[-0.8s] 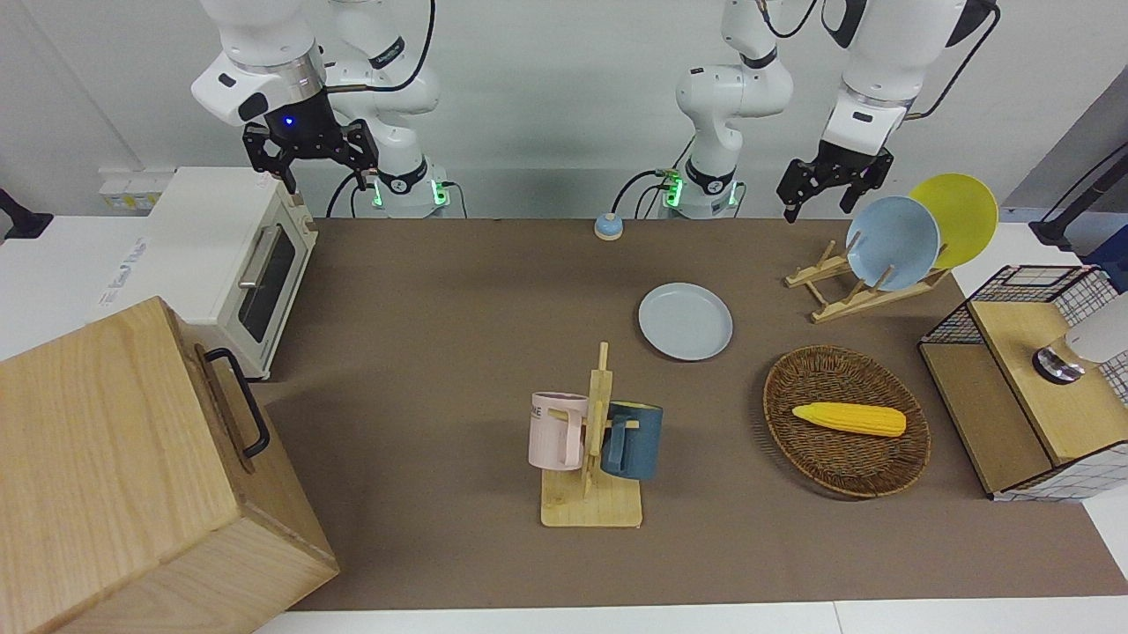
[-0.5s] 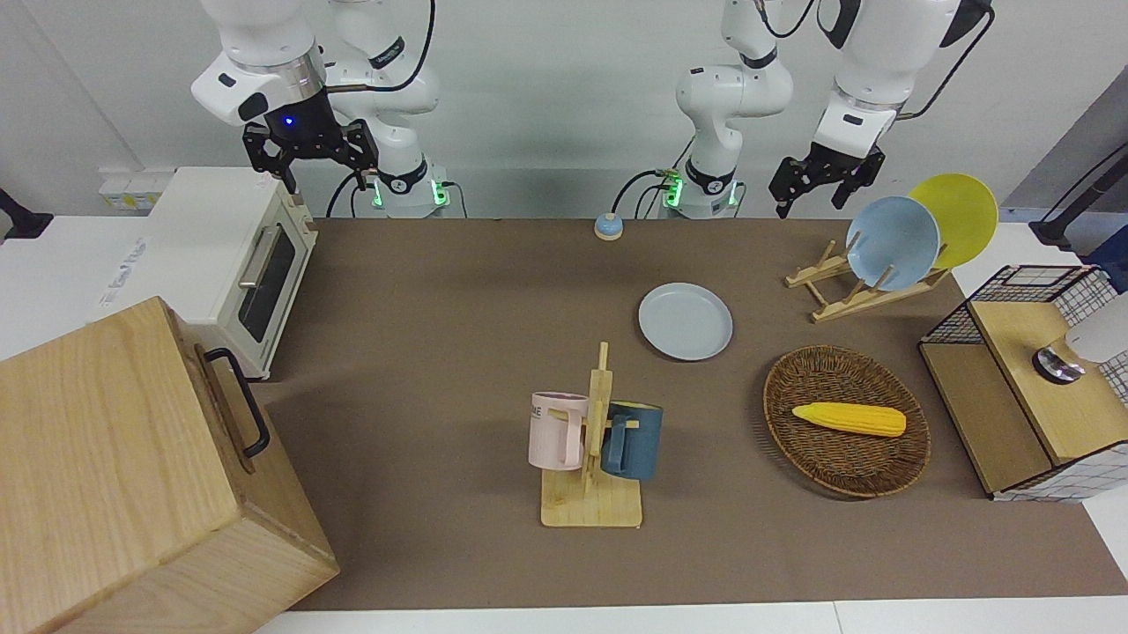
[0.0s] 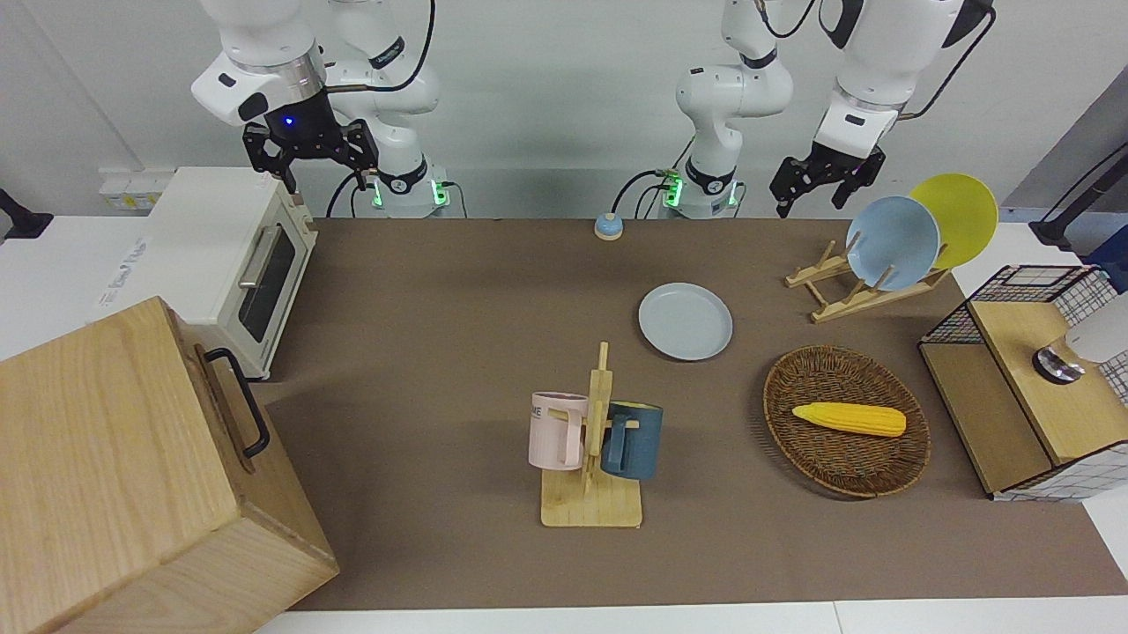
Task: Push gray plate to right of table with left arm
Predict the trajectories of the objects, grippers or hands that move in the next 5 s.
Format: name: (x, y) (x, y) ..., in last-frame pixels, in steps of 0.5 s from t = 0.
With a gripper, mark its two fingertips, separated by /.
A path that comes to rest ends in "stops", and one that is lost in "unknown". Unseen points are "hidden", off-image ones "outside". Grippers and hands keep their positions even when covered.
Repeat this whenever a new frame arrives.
gray plate: (686, 321) (686, 321) (686, 321) (686, 321) (683, 321) (668, 322) (616, 321) (564, 320) (518, 317) (490, 317) (490, 317)
robot's left gripper: (783, 214)/(834, 204) (759, 236)/(806, 227) (729, 289)/(769, 281) (712, 316)/(747, 308) (722, 315)/(726, 314) (705, 313)/(707, 313) (647, 309)/(649, 308) (602, 311)/(604, 311) (559, 306)/(560, 306) (529, 307)/(530, 307) (516, 304)/(544, 303)

